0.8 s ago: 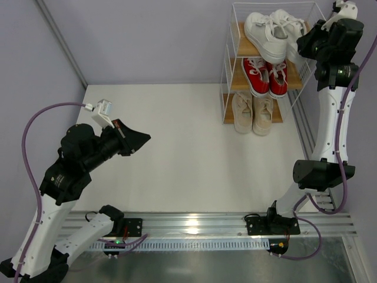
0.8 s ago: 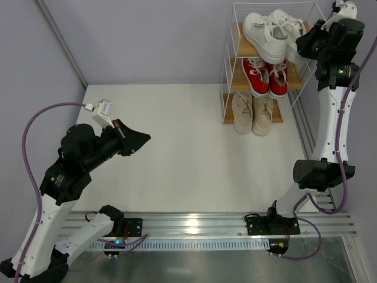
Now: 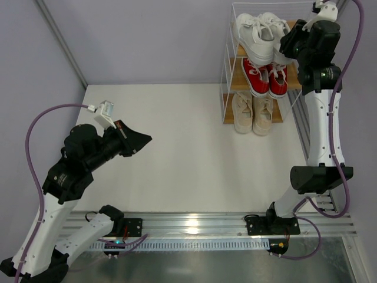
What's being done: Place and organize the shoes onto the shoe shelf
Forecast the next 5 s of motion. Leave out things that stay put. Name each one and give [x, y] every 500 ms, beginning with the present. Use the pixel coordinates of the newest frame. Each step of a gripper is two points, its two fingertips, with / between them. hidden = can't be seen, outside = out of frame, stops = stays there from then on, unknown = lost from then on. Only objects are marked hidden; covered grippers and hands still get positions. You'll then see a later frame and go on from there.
robot's left gripper: [150, 137]/[151, 137] [149, 137]/[150, 137] [148, 137]/[149, 137] [150, 136]/[152, 136] [153, 140]/[157, 139] [150, 141]/[153, 141] [148, 143]/[150, 142] [139, 146]/[155, 142] [143, 143]/[159, 138] [141, 143]/[157, 140] [138, 143]/[155, 141]
robot's right gripper: [281, 39]/[287, 41] [278, 39]/[284, 41] [270, 33]/[294, 41] [296, 54]/[328, 58] [259, 89]/[267, 88] [244, 68]/[244, 68] [253, 63]/[253, 63] [243, 98]/[262, 94] [261, 137]/[285, 129] [275, 138]/[300, 134] [284, 142]/[310, 137]

